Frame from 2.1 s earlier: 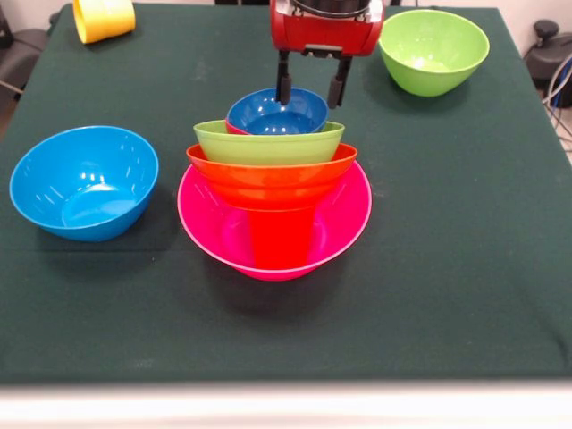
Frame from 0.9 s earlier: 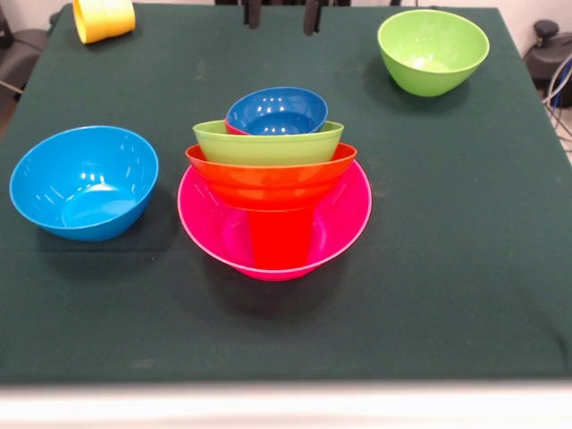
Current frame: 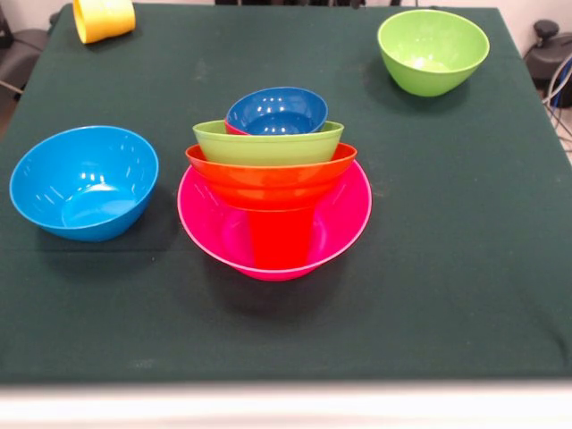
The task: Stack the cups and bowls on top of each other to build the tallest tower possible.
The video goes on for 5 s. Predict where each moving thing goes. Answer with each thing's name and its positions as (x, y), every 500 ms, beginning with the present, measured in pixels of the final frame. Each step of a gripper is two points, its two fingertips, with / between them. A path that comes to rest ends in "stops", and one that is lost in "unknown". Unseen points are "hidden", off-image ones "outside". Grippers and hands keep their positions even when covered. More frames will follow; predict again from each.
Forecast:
gripper: (357, 3)/(317, 0) outside outside (441, 22)/(405, 19) (435, 39)/(401, 36) (428, 55)/(395, 52) (421, 65)/(389, 62) (403, 65)/(372, 63) (392, 51)/(362, 50) (382, 28)/(353, 27) (387, 25)/(358, 26)

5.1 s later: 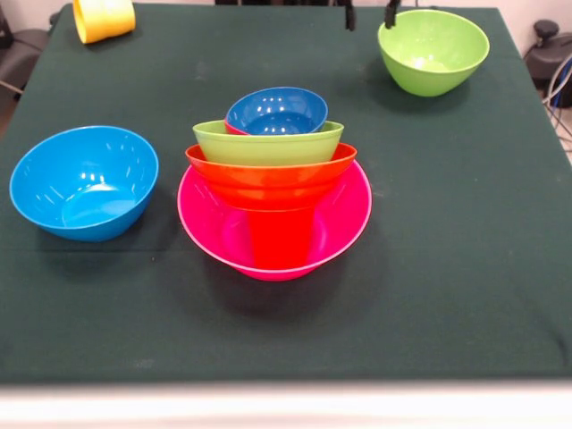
large green bowl: (433, 51) (433, 51) (433, 51) (417, 46) (413, 44) (413, 44) (413, 44) (413, 43) (409, 38) (402, 32) (408, 30)
gripper: (387, 25)/(358, 26) (415, 26)/(386, 29) (430, 27)/(402, 31) (421, 27)/(395, 30) (415, 27)/(389, 29) (420, 24)/(392, 27) (413, 25)/(384, 27) (398, 31)/(369, 33) (391, 35)/(362, 37) (389, 53)/(362, 56) (392, 57)/(365, 60)

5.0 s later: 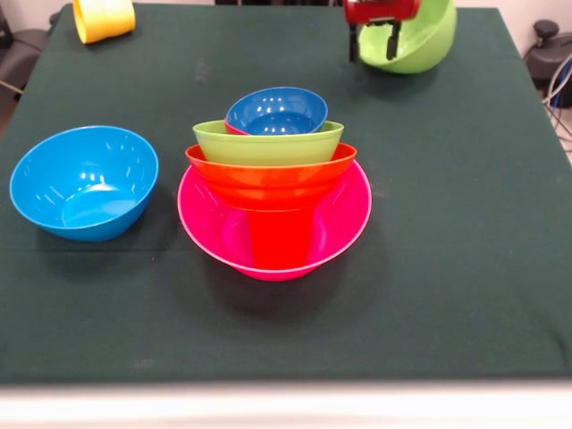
large green bowl: (408, 30) (416, 49) (416, 50) (416, 50) (416, 50) (423, 49) (426, 53) (401, 44) (384, 23) (385, 4) (387, 0)
gripper: (392, 57)/(364, 59) (380, 52)/(350, 54) (375, 51)/(345, 52) (390, 53)/(361, 56) (395, 54)/(367, 57) (381, 58)/(381, 58) (383, 58)/(383, 58) (353, 37)/(353, 37) (322, 3)/(322, 3) outside outside

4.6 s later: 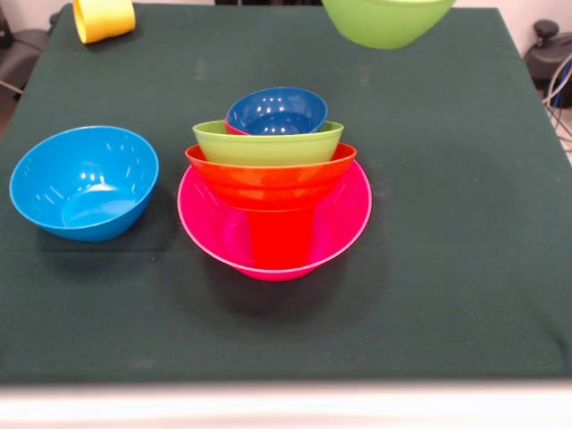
large green bowl: (386, 0) (387, 0) (394, 0) (384, 21) (367, 18) (353, 5) (333, 3) (301, 17) (276, 31) (259, 38) (257, 42)
gripper: outside outside outside (315, 15)/(315, 15) (300, 13)/(300, 13) outside outside (233, 7)/(233, 7) (205, 27)/(205, 27) (193, 38)/(193, 38) (192, 43)/(192, 43)

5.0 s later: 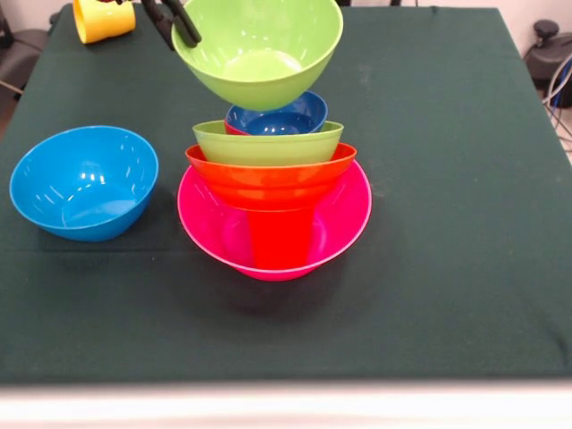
large green bowl: (257, 42) (259, 42) (268, 43) (285, 48) (301, 58) (288, 66) (272, 67) (265, 75) (253, 92) stops
gripper: (192, 43)/(192, 43) (194, 44)/(194, 44) (201, 44)/(201, 44) (218, 48)/(218, 48) (235, 66)/(235, 66) (221, 81)/(221, 81) (203, 80)/(203, 80) (207, 81)/(197, 84) (214, 79)/(176, 91) (211, 82)/(172, 93) (205, 88)/(165, 99)

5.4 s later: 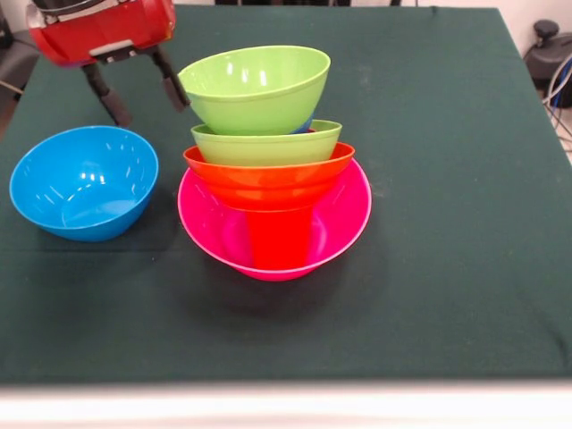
large light blue bowl: (85, 183) (85, 183) (85, 183) (85, 183) (85, 183) (85, 183) (85, 183) (85, 183) (88, 177) (92, 166) (90, 157)
gripper: (180, 109)/(137, 121) (161, 120)/(118, 134) (151, 151)/(109, 163) (183, 209)/(143, 218) (194, 247)/(153, 254) (148, 247)/(106, 250) (129, 225)/(88, 228) (119, 228)/(79, 229) (107, 239)/(68, 238) (97, 211)/(59, 209) (79, 196)/(40, 192)

